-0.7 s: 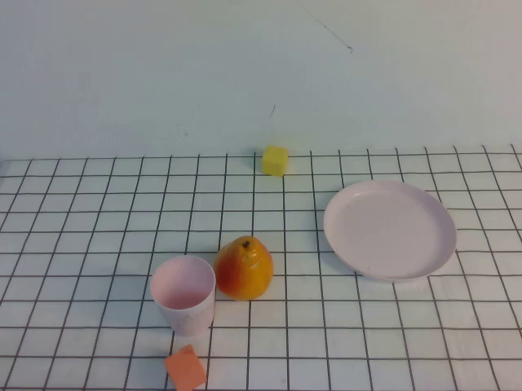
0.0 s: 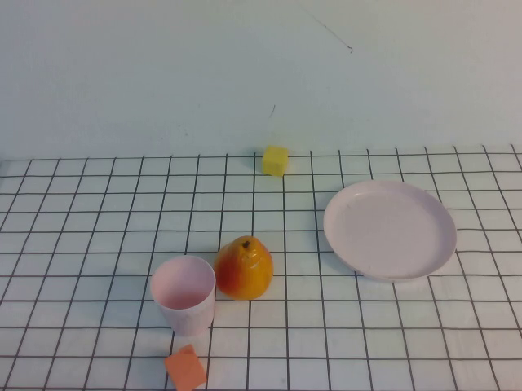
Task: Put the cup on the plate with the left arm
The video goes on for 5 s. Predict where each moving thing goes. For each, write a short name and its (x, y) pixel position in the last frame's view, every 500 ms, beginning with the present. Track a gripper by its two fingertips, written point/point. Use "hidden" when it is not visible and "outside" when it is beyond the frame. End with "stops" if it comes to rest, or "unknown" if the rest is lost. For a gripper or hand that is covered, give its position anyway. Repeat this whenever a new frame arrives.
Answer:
pink cup: (184, 295) (184, 295) (184, 295) (184, 295) (184, 295) (184, 295) (184, 295) (187, 291) (222, 257) (323, 188) (365, 207)
robot's left gripper: outside outside outside outside outside (35, 234)/(35, 234) (116, 235)/(152, 237) (164, 274)/(191, 280) (193, 241)/(195, 241) (323, 193)/(325, 194) (351, 202)/(353, 203)

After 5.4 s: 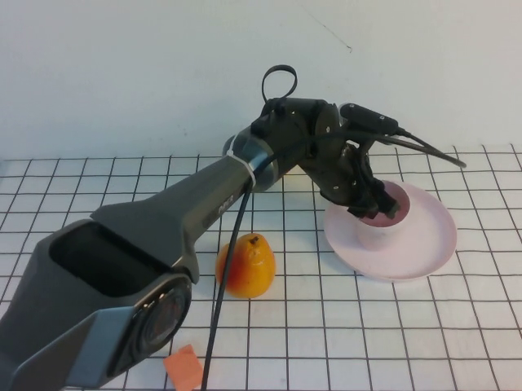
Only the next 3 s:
robot's left gripper: (362, 204)/(377, 212) (342, 125)/(362, 136) outside outside (119, 120)/(119, 120) (125, 208)/(125, 208) outside

